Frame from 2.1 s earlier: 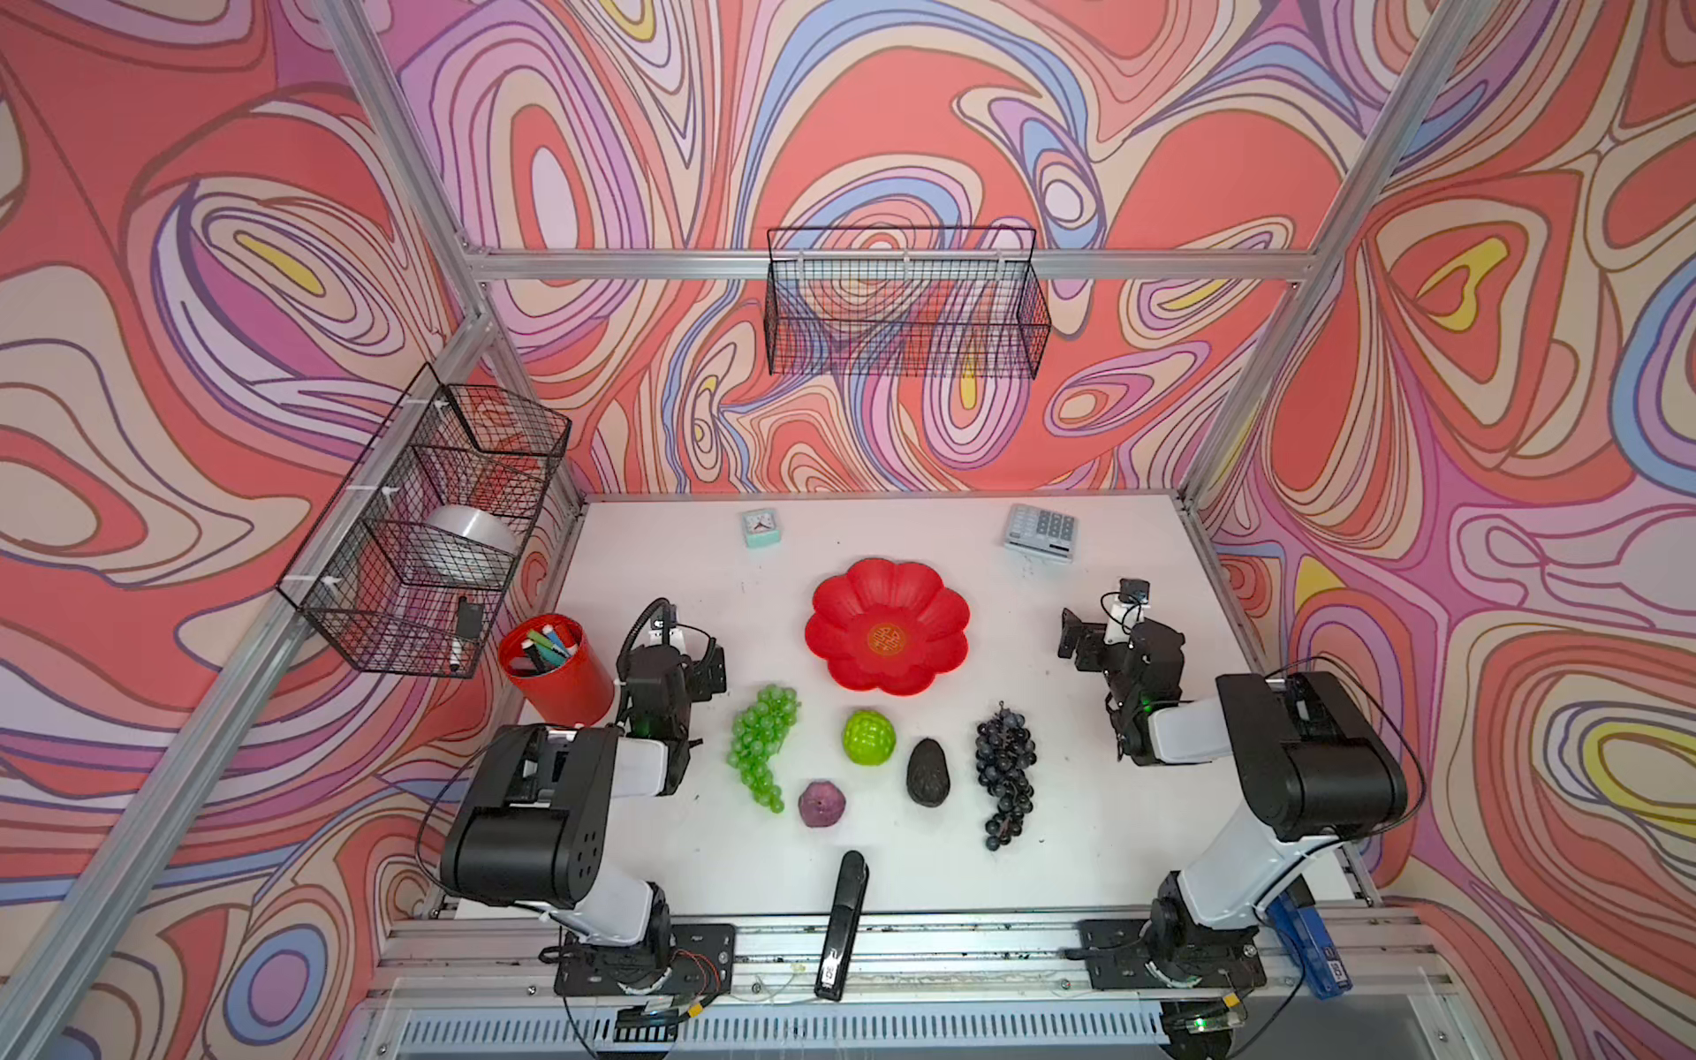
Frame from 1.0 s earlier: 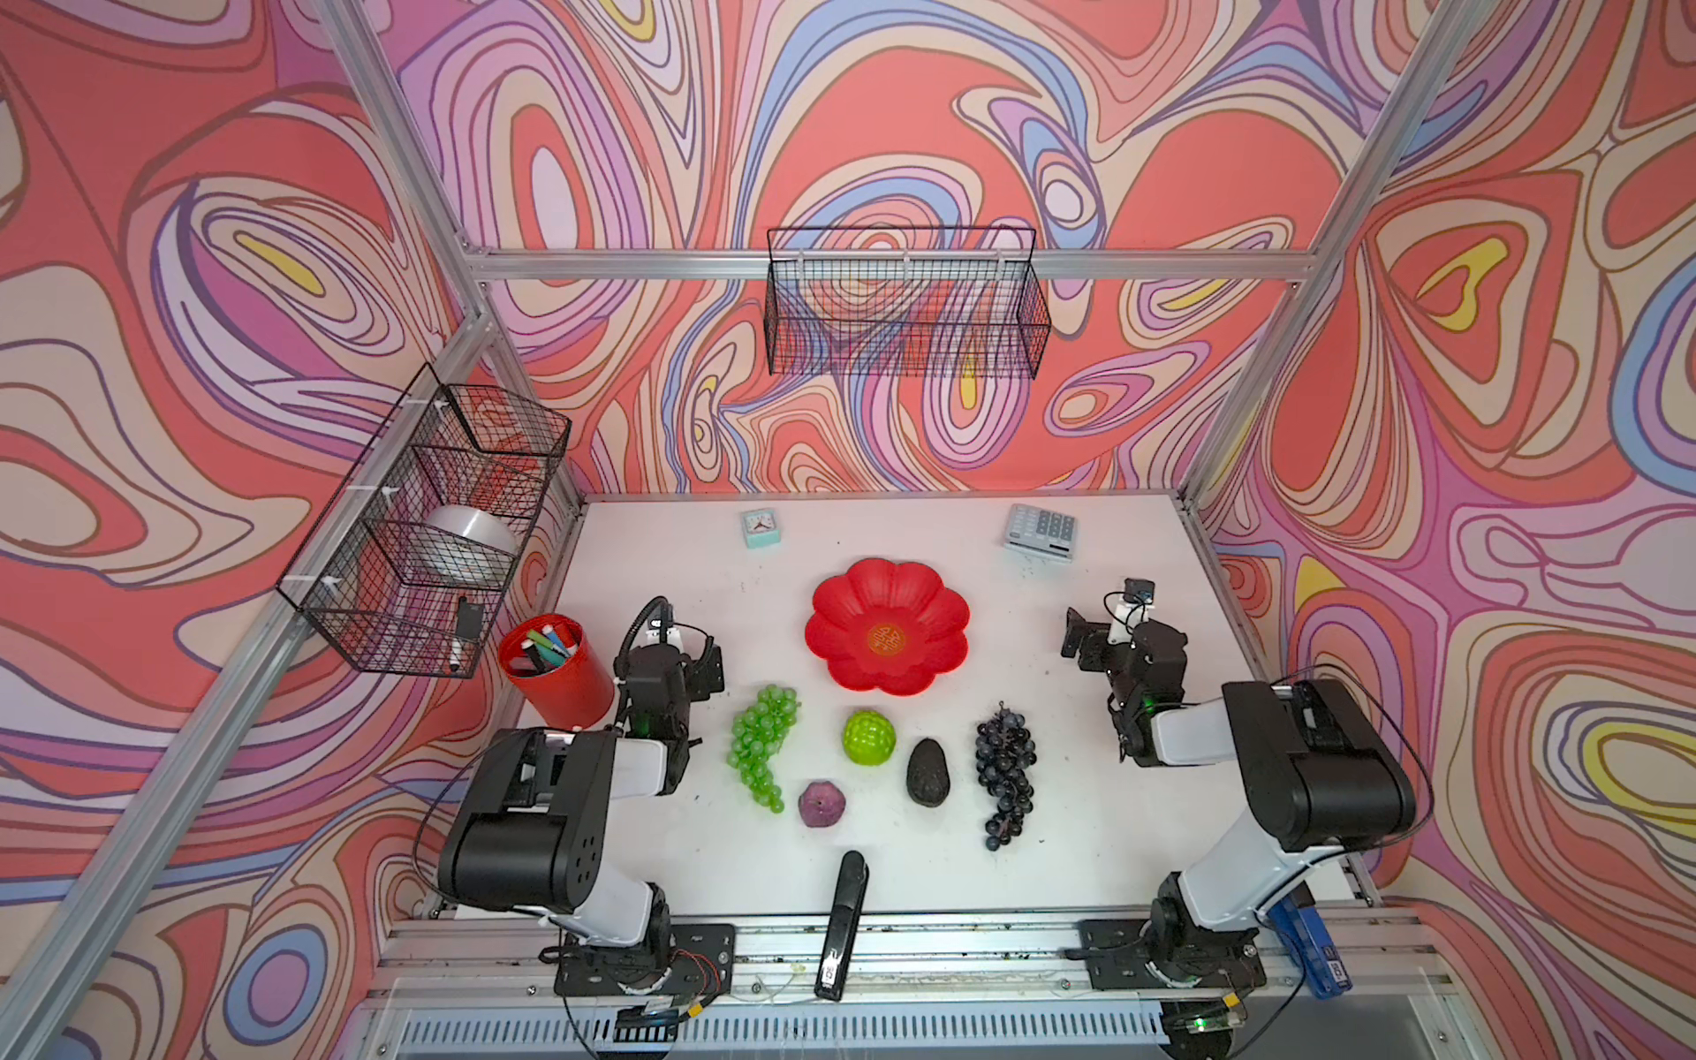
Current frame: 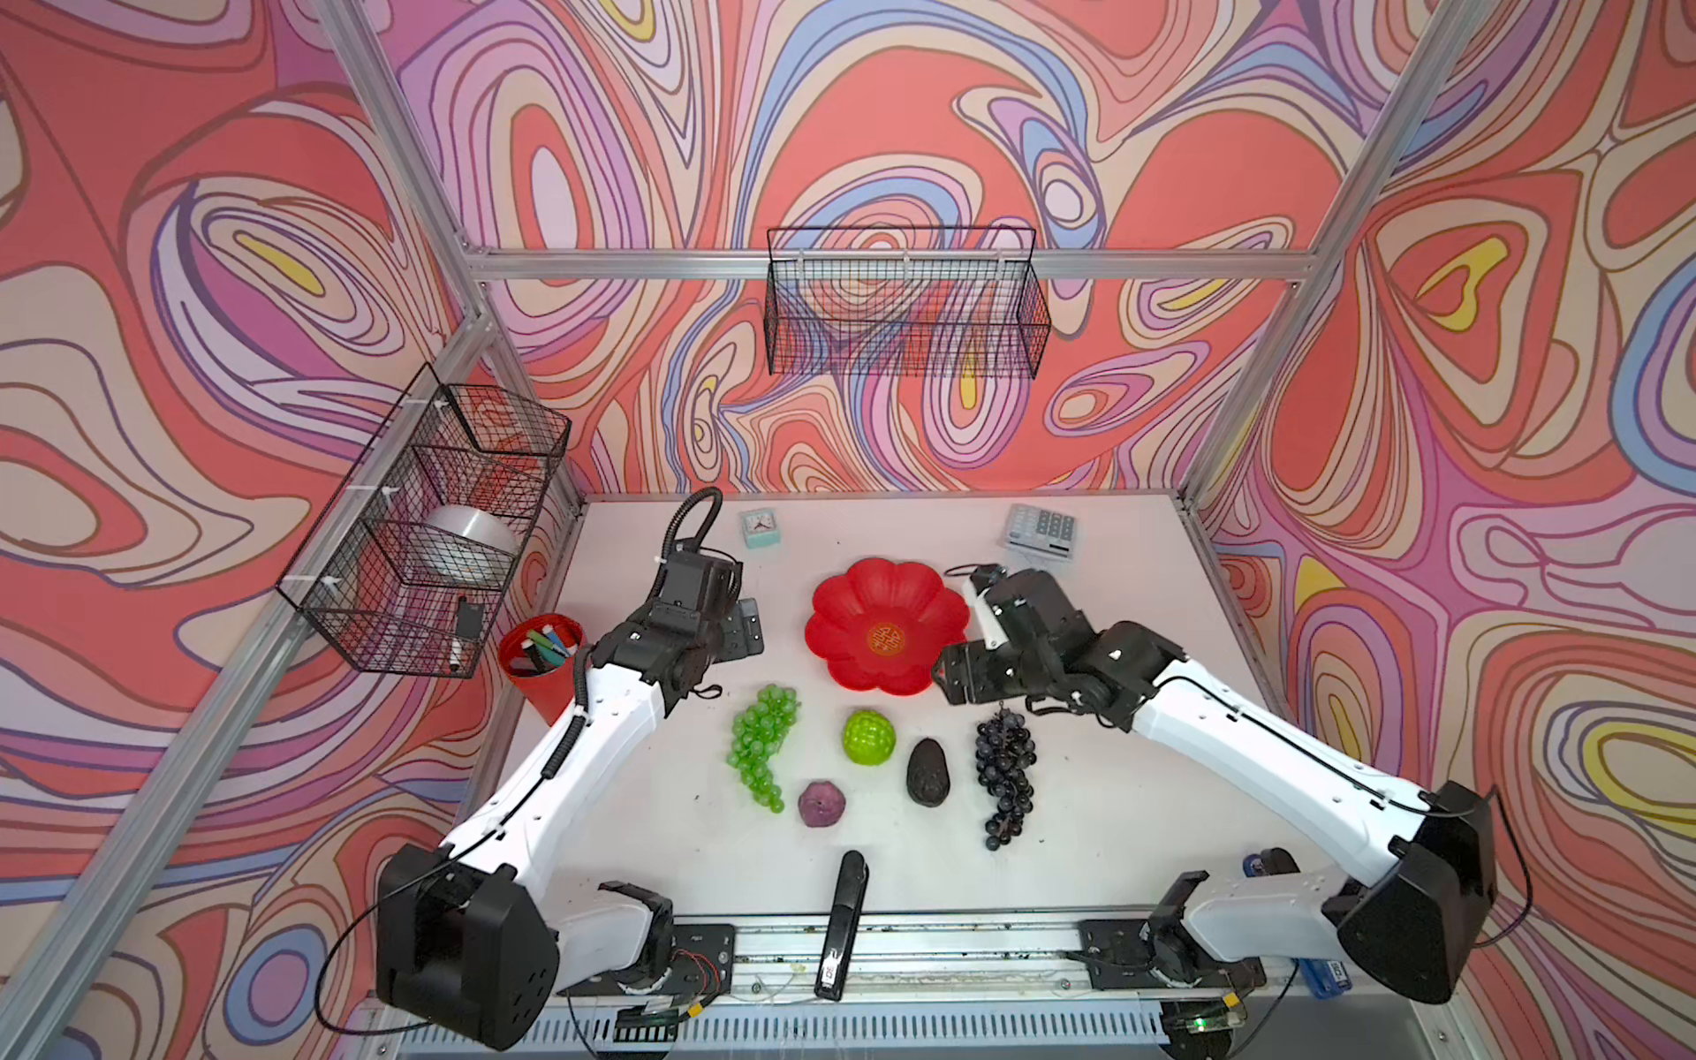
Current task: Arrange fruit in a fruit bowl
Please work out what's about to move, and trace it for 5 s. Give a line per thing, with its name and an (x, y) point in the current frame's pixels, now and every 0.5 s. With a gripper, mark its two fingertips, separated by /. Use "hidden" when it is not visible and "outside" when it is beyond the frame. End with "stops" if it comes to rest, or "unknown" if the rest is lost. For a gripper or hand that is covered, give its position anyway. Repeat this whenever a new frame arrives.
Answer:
dark avocado: (928, 771) (929, 772) (930, 774) (930, 691) (930, 607) (925, 599) (919, 608) stops
robot's left gripper: (682, 633)/(747, 622) (690, 669)/(756, 657) (687, 672)/(754, 659) (688, 672)/(754, 659) (689, 664)/(756, 652) (689, 664)/(756, 651) (698, 666)/(764, 655) (695, 669)/(765, 655) (767, 692)/(831, 688) (835, 734)/(895, 747) (847, 736)/(899, 748)
robot's right gripper: (933, 673)/(986, 665) (905, 762)/(954, 757) (910, 774)/(949, 769) (918, 775)/(953, 769) (914, 613)/(948, 605) (895, 602)/(922, 586) (900, 614)/(925, 596) (897, 623)/(927, 600) (891, 606)/(930, 579) (949, 594)/(999, 577) (968, 606)/(1017, 596)

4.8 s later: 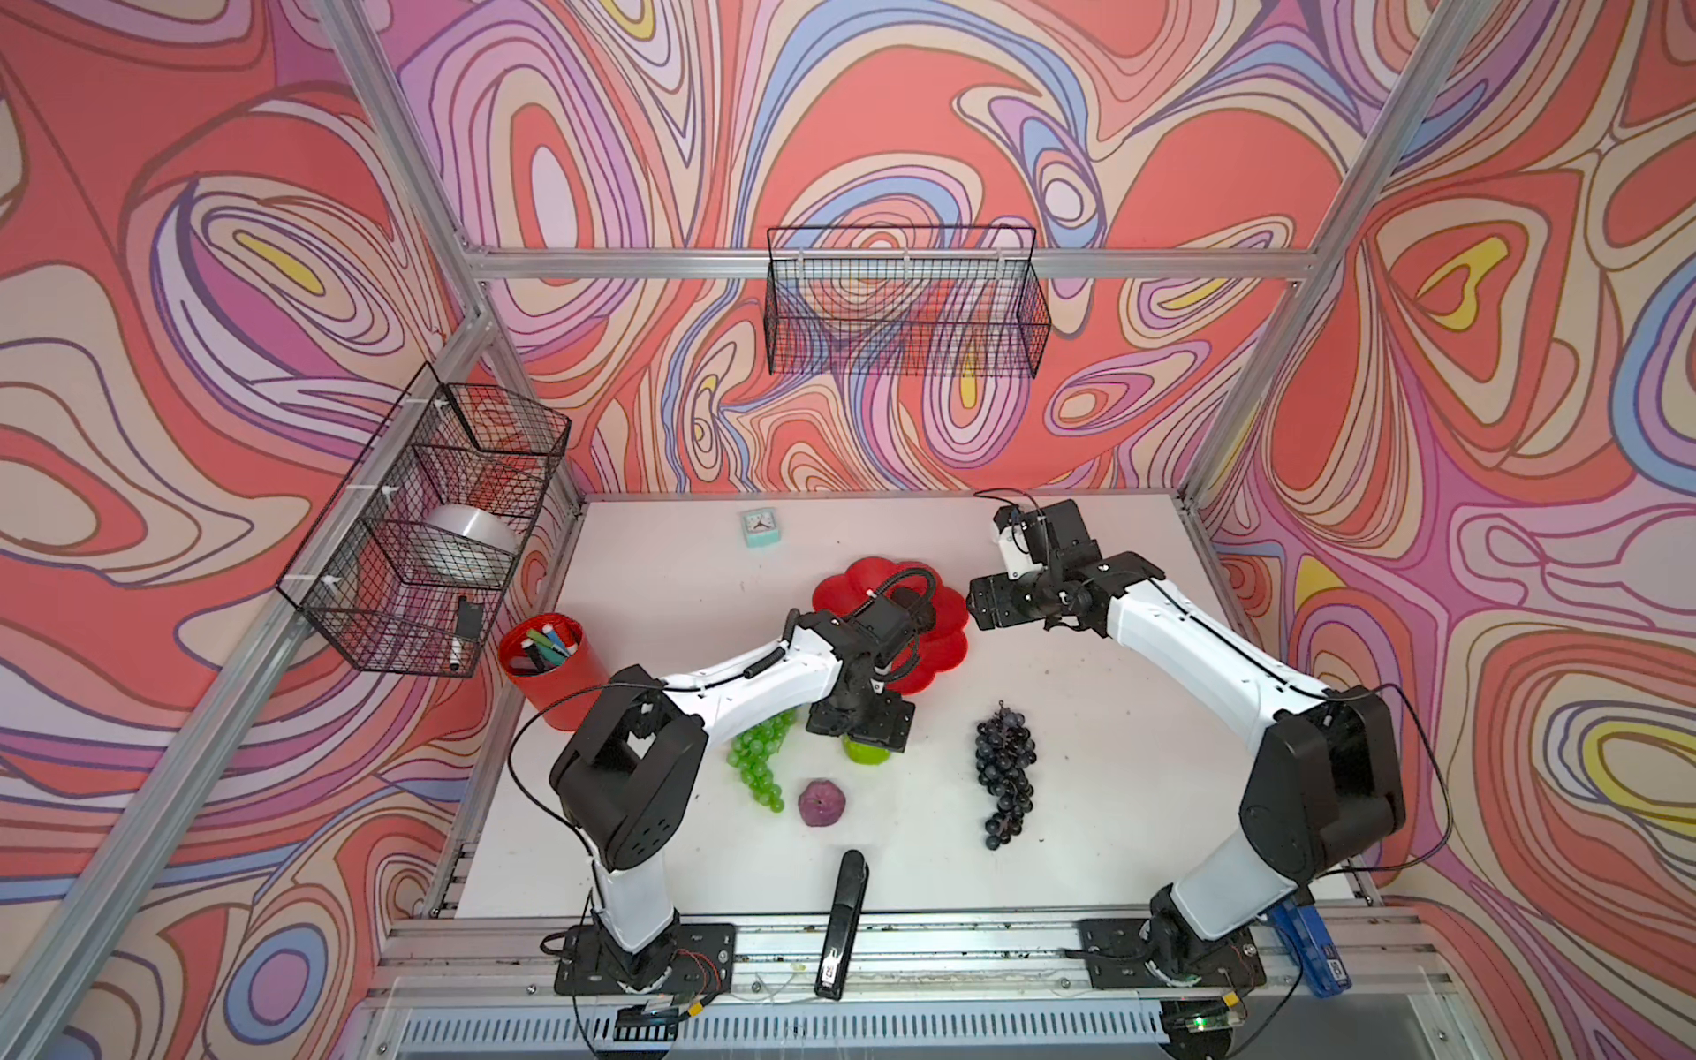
round green fruit: (869, 737) (874, 737) (872, 742) (875, 692) (878, 642) (878, 609) stops
robot's left gripper: (843, 734)/(899, 746) (855, 736)/(895, 745) (851, 738)/(892, 748) (868, 643)/(910, 649) (867, 611)/(904, 614) (862, 604)/(899, 607) (858, 609)/(895, 611) (862, 611)/(899, 613) (855, 597)/(902, 600) (819, 656)/(865, 661) (804, 759)/(850, 765)
robot's right gripper: (970, 605)/(1020, 595) (968, 607)/(1016, 597) (967, 603)/(1015, 594) (966, 599)/(1013, 589) (966, 599)/(1012, 588) (968, 599)/(1014, 586) (968, 602)/(1014, 589) (973, 603)/(1020, 591) (977, 600)/(1027, 587) (966, 586)/(1010, 577) (911, 650)/(946, 638)

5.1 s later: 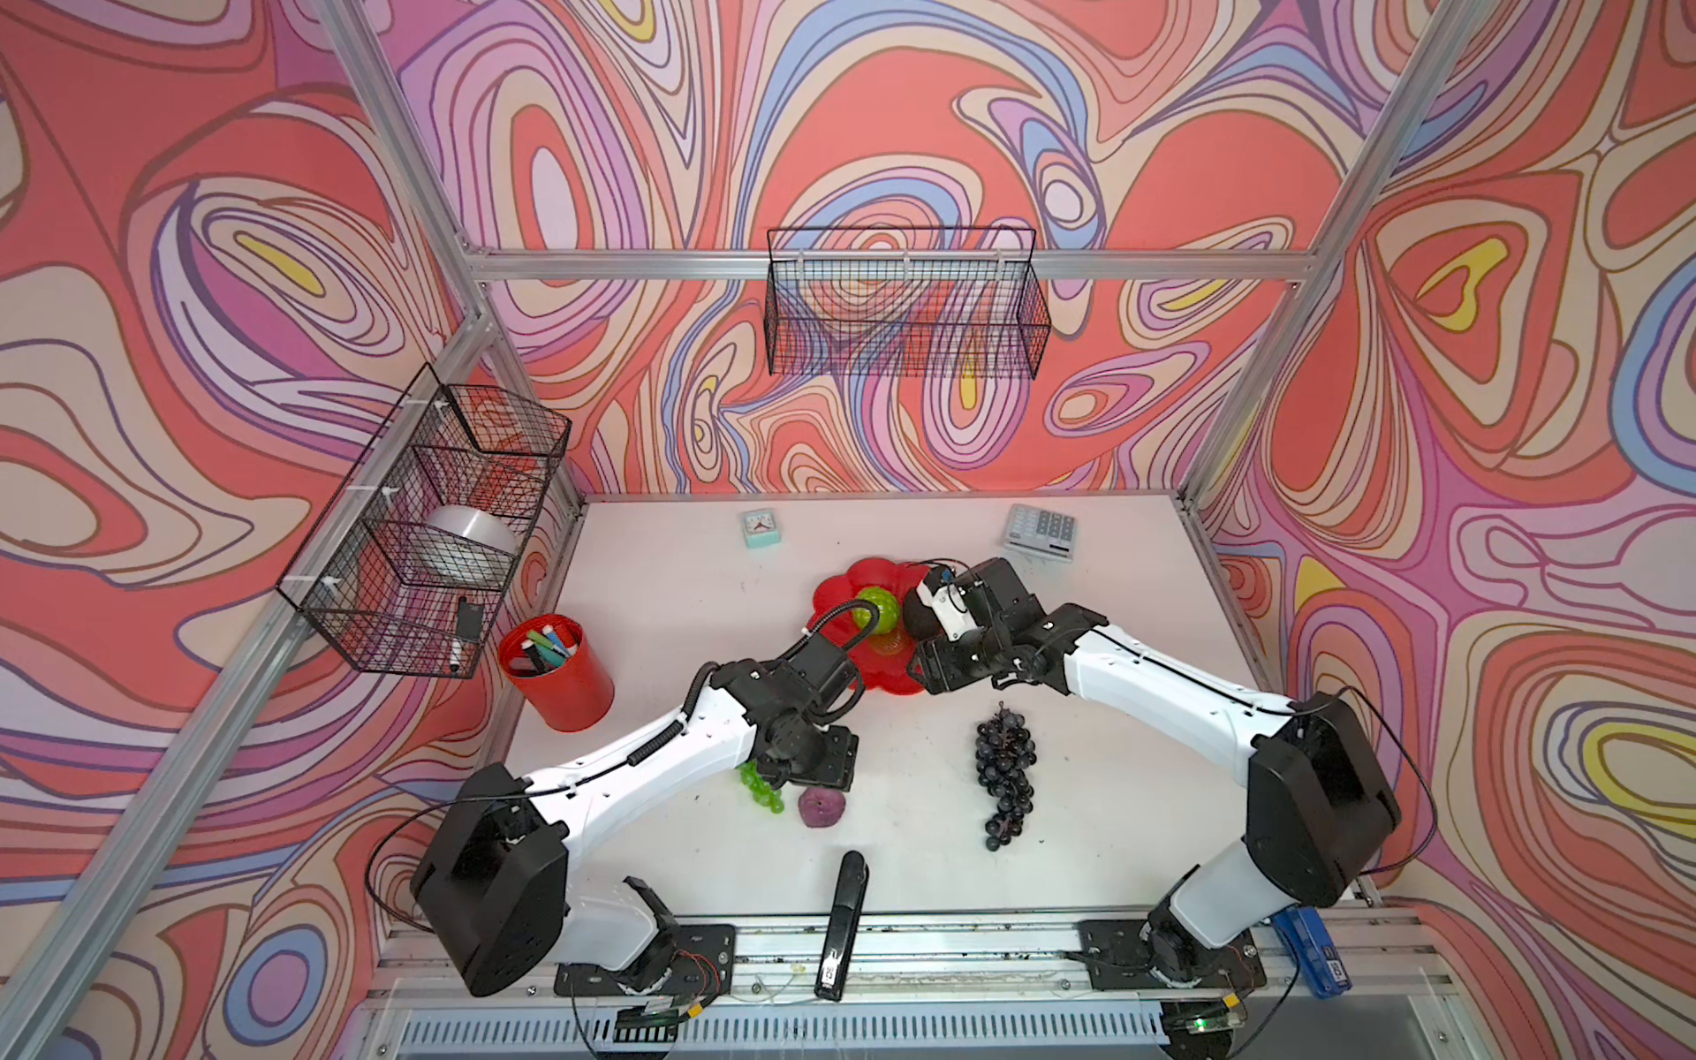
round purple fruit: (822, 803) (822, 803) (824, 806) (840, 768) (856, 647) (863, 642) (870, 647) stops
robot's left gripper: (805, 773)/(851, 779) (800, 802)/(850, 806) (810, 806)/(846, 809) (828, 765)/(862, 769) (847, 648)/(879, 650) (852, 642)/(883, 644) (858, 646)/(887, 648) (855, 646)/(894, 649) (852, 644)/(894, 647) (829, 613)/(874, 617) (801, 623)/(849, 628)
robot's right gripper: (909, 670)/(944, 657) (907, 679)/(943, 666) (909, 676)/(945, 663) (916, 672)/(953, 659) (978, 640)/(1016, 639) (992, 652)/(1029, 655) (988, 671)/(1021, 674) (989, 701)/(1020, 705) (985, 717)/(1009, 720) (993, 718)/(997, 718) (994, 696)/(997, 696)

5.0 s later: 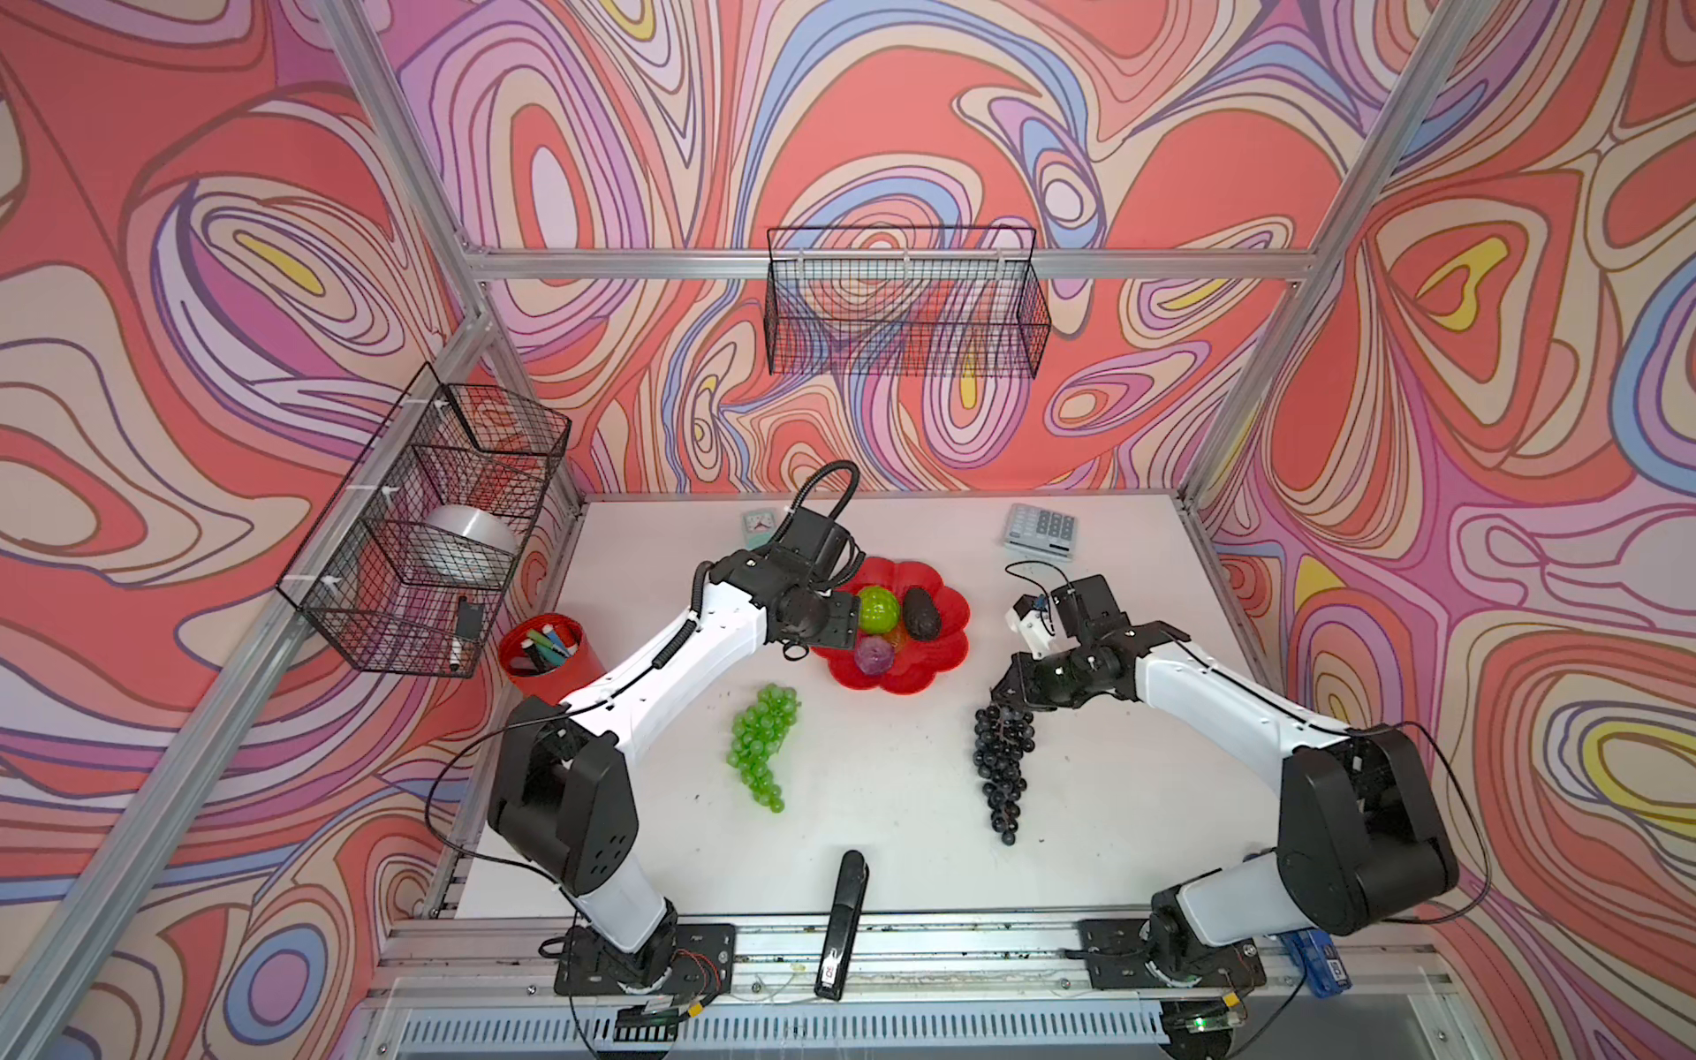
black grape bunch: (1004, 763) (997, 649) (959, 612) (935, 610) (911, 625) (911, 646) stops
robot's left gripper: (803, 623)/(850, 628) (792, 623)/(839, 628) (783, 627)/(831, 632) (772, 625)/(822, 629) (767, 634)/(817, 637) (767, 642)/(817, 645) (770, 643)/(819, 645) (773, 647)/(821, 651) (777, 649)/(828, 652) (784, 663)/(833, 664) (762, 705)/(806, 708)
robot's right gripper: (993, 697)/(996, 698) (988, 615)/(990, 615) (955, 559)/(957, 559) (936, 553)/(938, 554) (908, 578)/(910, 579) (903, 603)/(905, 604) (927, 609)/(929, 610) (932, 609)/(935, 609) (936, 603)/(938, 603) (926, 593)/(948, 592) (922, 572)/(953, 568)

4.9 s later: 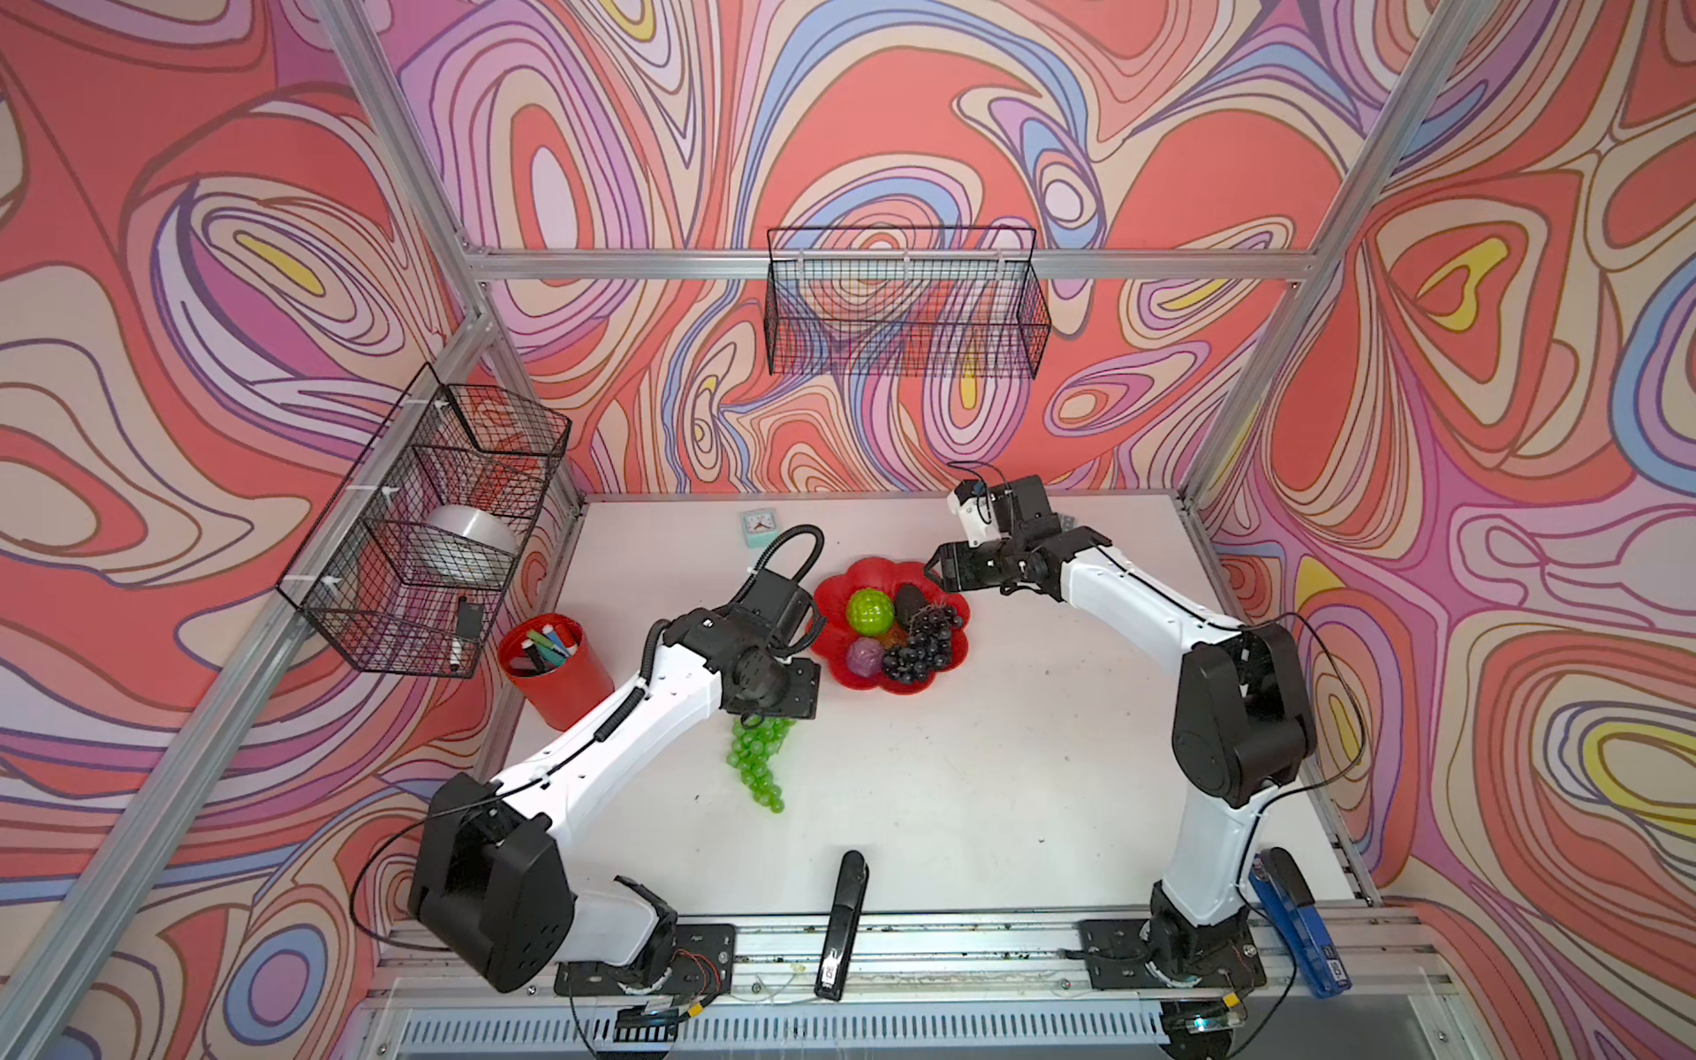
green grape bunch: (763, 745) (763, 745) (763, 745) (763, 745) (763, 746) (764, 734) (768, 683) (807, 629) (867, 620) (883, 627) (891, 628)
robot's left gripper: (767, 698)/(812, 701) (771, 676)/(809, 680) (768, 668)/(800, 671) (770, 691)/(805, 694) (784, 698)/(796, 699) (783, 695)/(786, 696) (776, 643)/(779, 643) (820, 561)/(823, 561) (891, 562)/(893, 562) (909, 578)/(911, 578) (919, 588)/(922, 588)

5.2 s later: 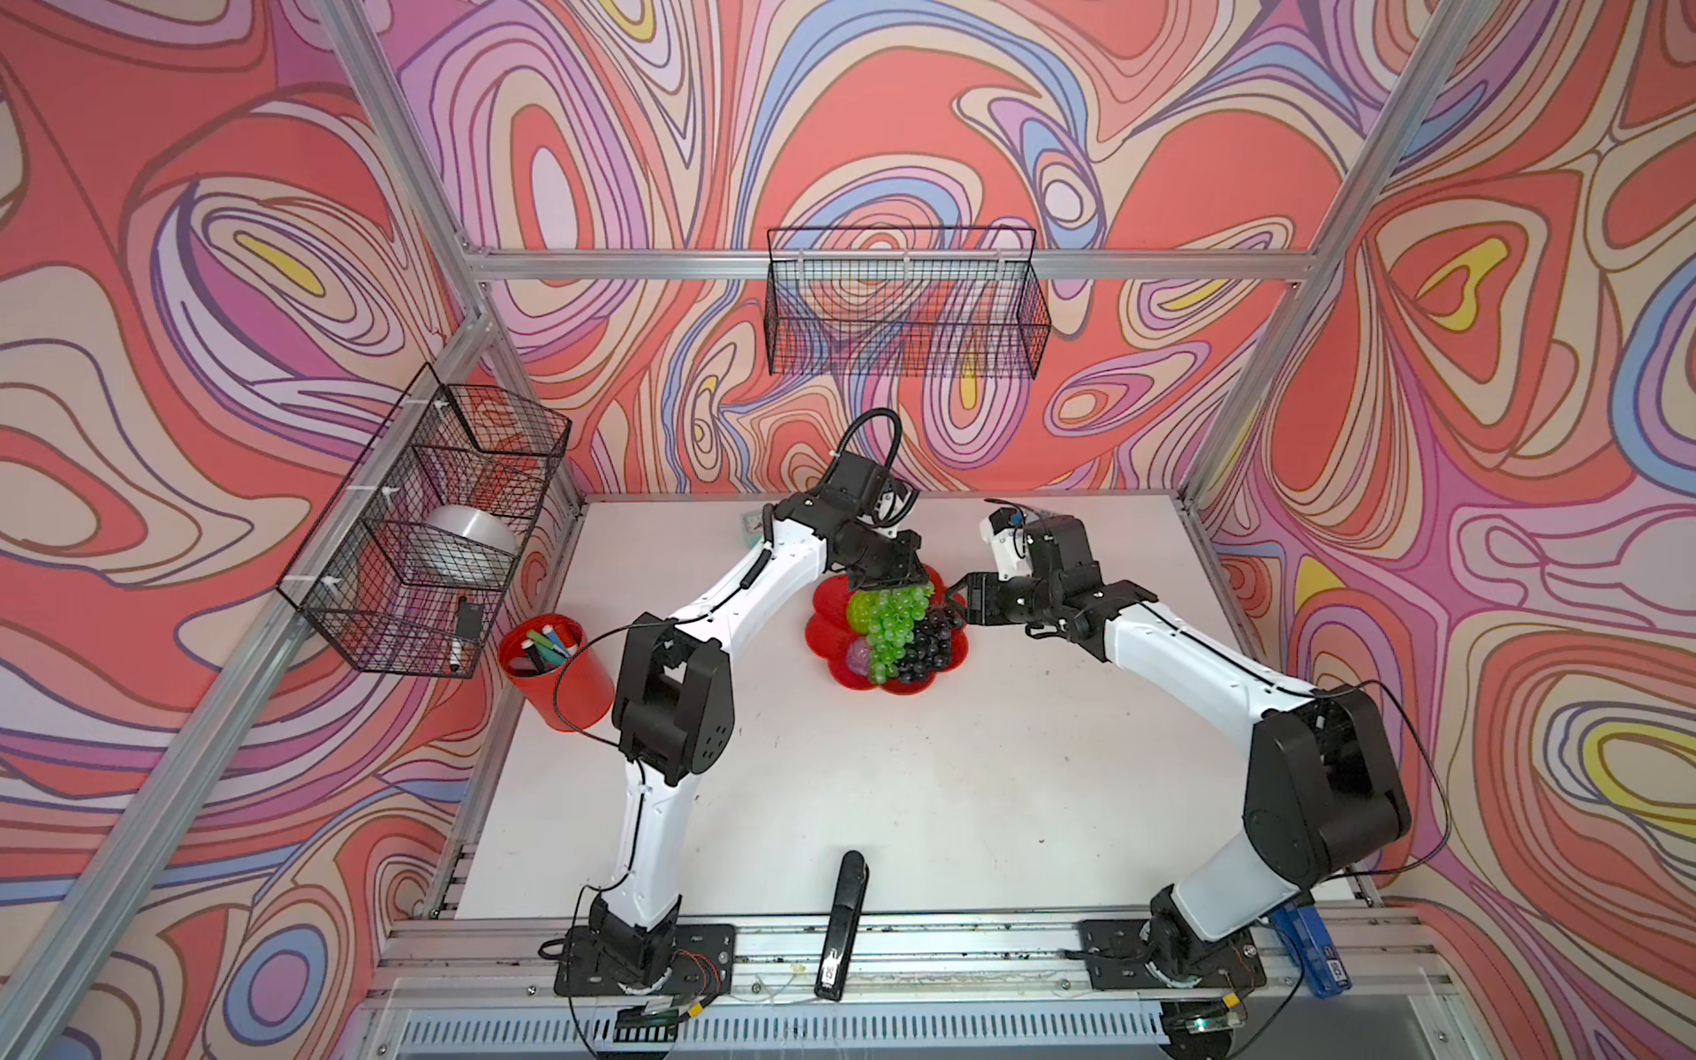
robot's left gripper: (924, 579)/(926, 579) (901, 577)/(903, 576) (901, 572)/(903, 571) (876, 580)/(877, 579) (882, 554)/(884, 553) (876, 571)/(894, 561) (840, 553)/(875, 542) (696, 614)/(765, 617) (630, 669)/(696, 667) (651, 645)/(713, 644) (650, 648)/(713, 644)
robot's right gripper: (946, 595)/(973, 594) (944, 597)/(971, 596) (941, 595)/(967, 594) (937, 597)/(962, 595) (934, 596)/(960, 594) (933, 597)/(960, 594) (942, 576)/(974, 571) (1040, 552)/(1108, 544) (1074, 631)/(1139, 635) (1069, 619)/(1131, 623) (1070, 614)/(1132, 619)

